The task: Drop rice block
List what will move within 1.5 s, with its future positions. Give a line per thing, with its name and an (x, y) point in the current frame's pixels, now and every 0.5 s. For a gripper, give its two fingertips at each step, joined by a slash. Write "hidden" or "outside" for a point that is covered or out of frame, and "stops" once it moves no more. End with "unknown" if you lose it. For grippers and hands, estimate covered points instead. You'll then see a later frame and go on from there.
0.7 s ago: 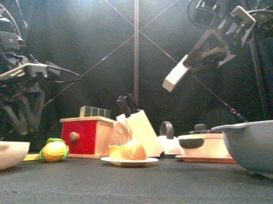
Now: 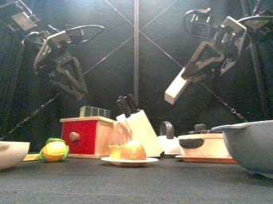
white rice block: (179, 86) (183, 128) (182, 136) (185, 142)
left gripper: (79, 99)/(86, 94) (88, 91)/(93, 84) stops
right gripper: (183, 76)/(188, 81) (185, 121)/(191, 122) (184, 128)/(191, 130) (189, 132)/(195, 134)

